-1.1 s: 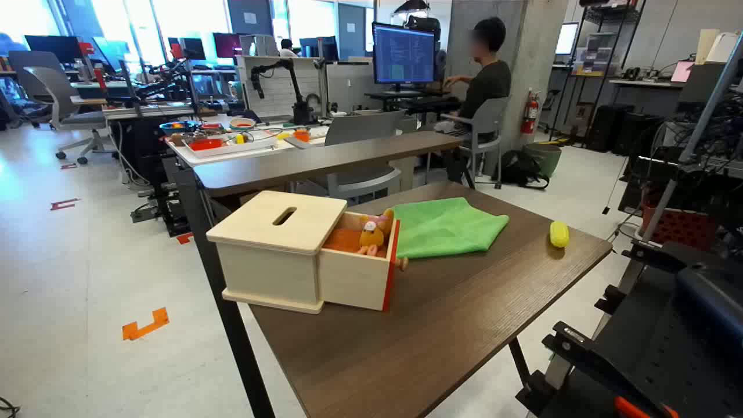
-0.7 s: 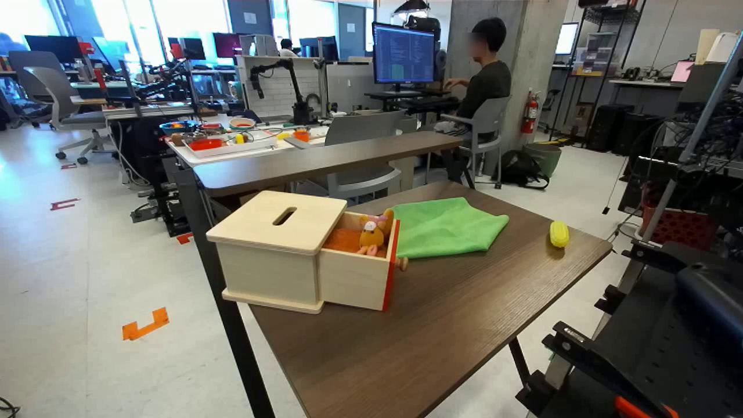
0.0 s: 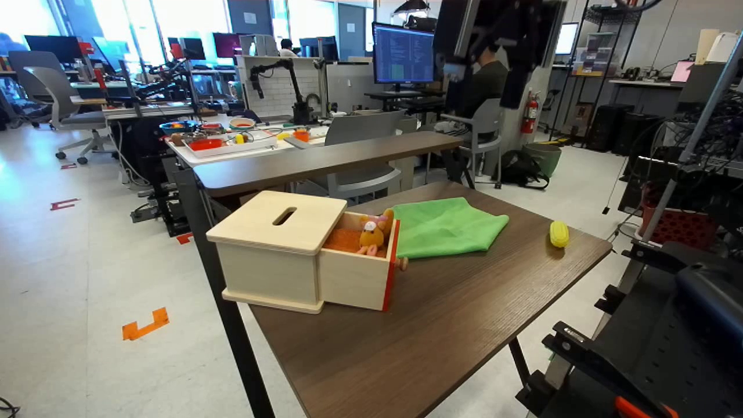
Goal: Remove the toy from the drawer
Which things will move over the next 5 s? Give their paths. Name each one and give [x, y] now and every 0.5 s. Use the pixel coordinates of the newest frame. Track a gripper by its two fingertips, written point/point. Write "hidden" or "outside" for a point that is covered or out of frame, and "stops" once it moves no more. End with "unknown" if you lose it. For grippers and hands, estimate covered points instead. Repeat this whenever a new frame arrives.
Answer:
orange and pink plush toy: [373, 236] [373, 236] [373, 236] [373, 236] [374, 234] [376, 232] [380, 212] [424, 181] [509, 200] [551, 230] [562, 251]
gripper: [506, 108]/[457, 110] [466, 173]/[418, 188] [429, 195]/[381, 212] [407, 208]/[359, 225] [388, 222]/[366, 230] [381, 222]/[376, 224] [384, 206]/[380, 208] [431, 169]/[427, 170] [525, 193]/[521, 194] [561, 220]/[557, 221] [574, 245]/[563, 248]

